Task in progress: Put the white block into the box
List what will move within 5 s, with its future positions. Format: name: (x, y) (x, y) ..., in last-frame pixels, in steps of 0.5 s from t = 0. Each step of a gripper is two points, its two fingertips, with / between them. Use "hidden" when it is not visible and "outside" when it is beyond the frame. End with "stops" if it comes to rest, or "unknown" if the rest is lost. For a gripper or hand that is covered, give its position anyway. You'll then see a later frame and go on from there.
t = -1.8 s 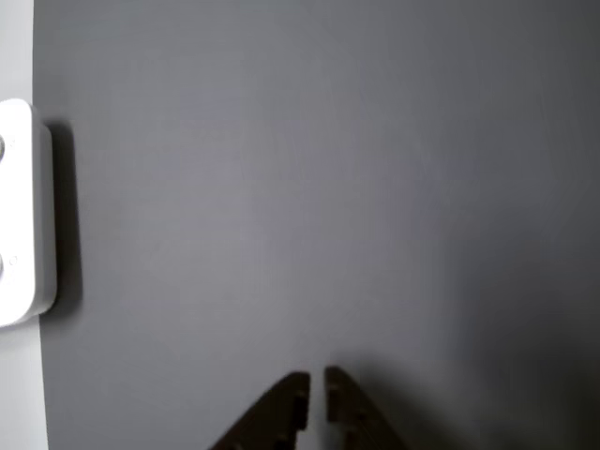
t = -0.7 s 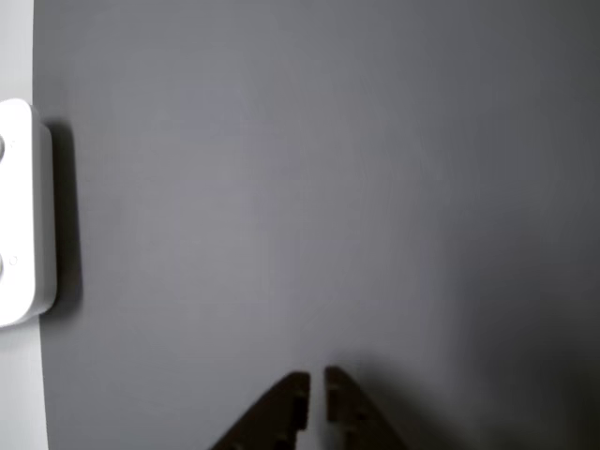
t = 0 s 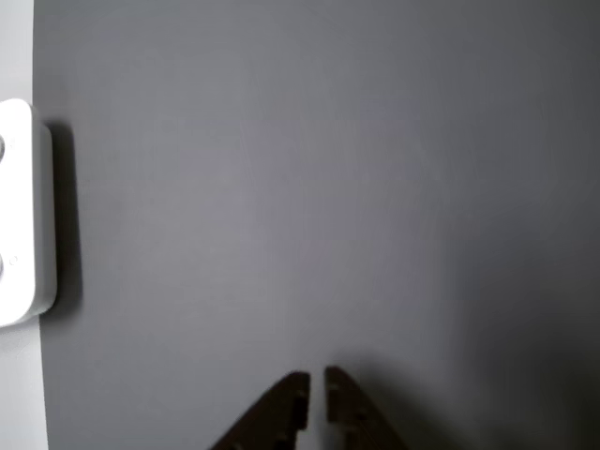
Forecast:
white block: hidden hidden hidden hidden hidden (403, 65) (348, 76) (317, 100) (303, 132) (293, 173) (290, 223)

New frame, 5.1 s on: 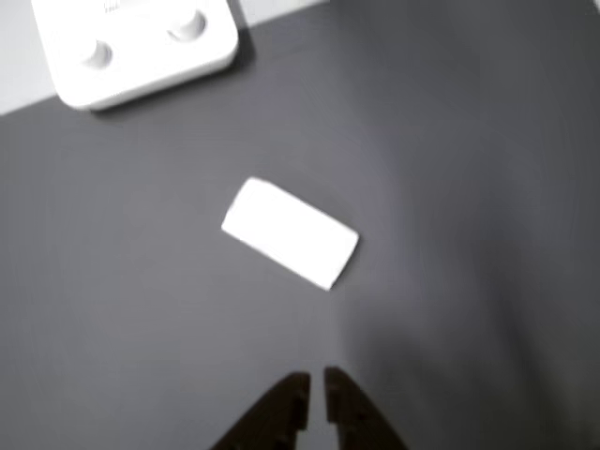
white block: (290, 233) (286, 293) (272, 322) (260, 333) (240, 346) (254, 328) (286, 299) (295, 290) (293, 298) (278, 312) (257, 314)

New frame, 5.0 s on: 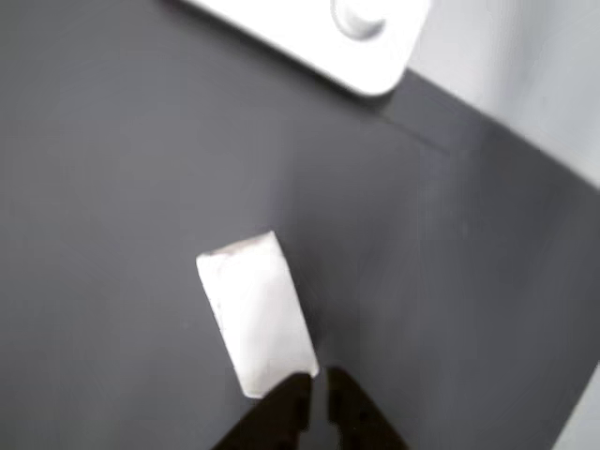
white block: (257, 314) (247, 303) (276, 291) (288, 296) (293, 301) (303, 308) (292, 312) (261, 326) (243, 336) (236, 338) (234, 346)
black gripper: (306, 374)/(333, 368) (306, 375)/(333, 369) (306, 376)/(333, 369) (305, 375)/(333, 369) (296, 373)/(333, 369) (262, 368)/(331, 369) (201, 366)/(331, 367) (152, 368)/(331, 366) (144, 369)/(331, 366) (150, 368)/(331, 366) (155, 368)/(331, 366)

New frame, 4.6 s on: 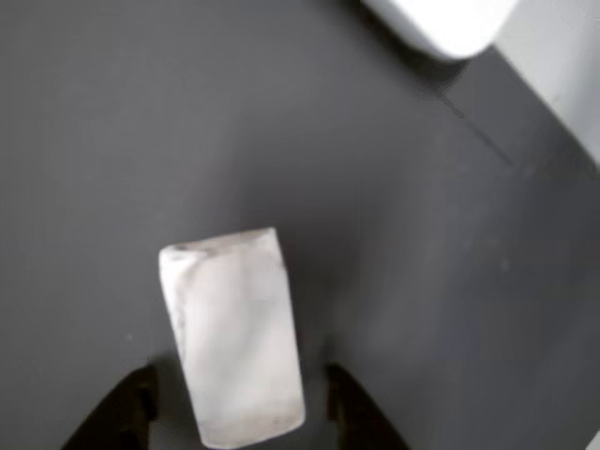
white block: (234, 338) (234, 348) (234, 359) (237, 366) (251, 362) (261, 360) (268, 359) stops
black gripper: (151, 368)/(331, 366) (156, 368)/(331, 366) (161, 368)/(331, 366) (168, 367)/(331, 367) (185, 364)/(332, 367) (198, 363)/(334, 367) (210, 363)/(335, 367) (216, 363)/(336, 367) stops

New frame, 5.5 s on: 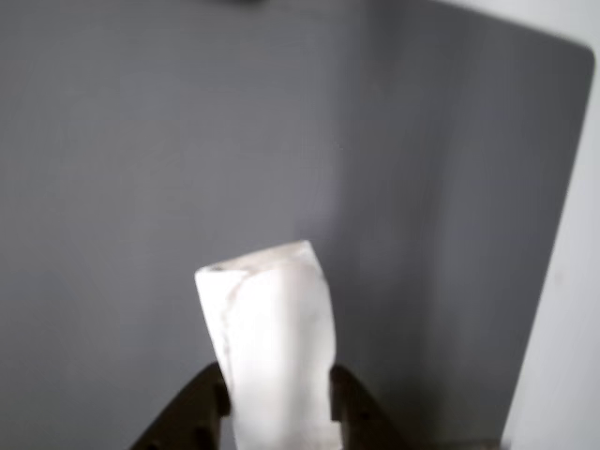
white block: (272, 357) (272, 357) (272, 357) (272, 357) (272, 357) (272, 357) (272, 357) (273, 357) (274, 356) (259, 348) (244, 340)
black gripper: (216, 363)/(336, 367) (216, 363)/(336, 367) (216, 363)/(336, 367) (216, 363)/(336, 367) (216, 363)/(336, 367) (216, 363)/(336, 367) (216, 363)/(336, 367) (216, 363)/(336, 367) (217, 364)/(336, 367) (187, 365)/(334, 366) (158, 367)/(331, 366)

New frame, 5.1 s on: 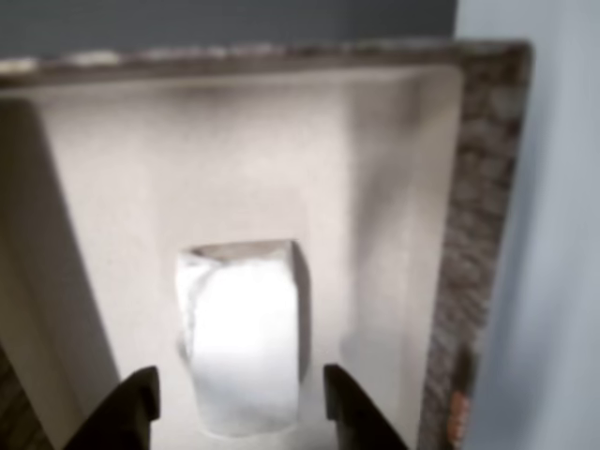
white block: (241, 338) (303, 329) (364, 319) (482, 342) (585, 372) hidden hidden hidden hidden hidden hidden
black gripper: (152, 368)/(331, 366) (200, 367)/(331, 366) (248, 367)/(332, 367) (285, 370)/(332, 368) (305, 374)/(332, 368) stops

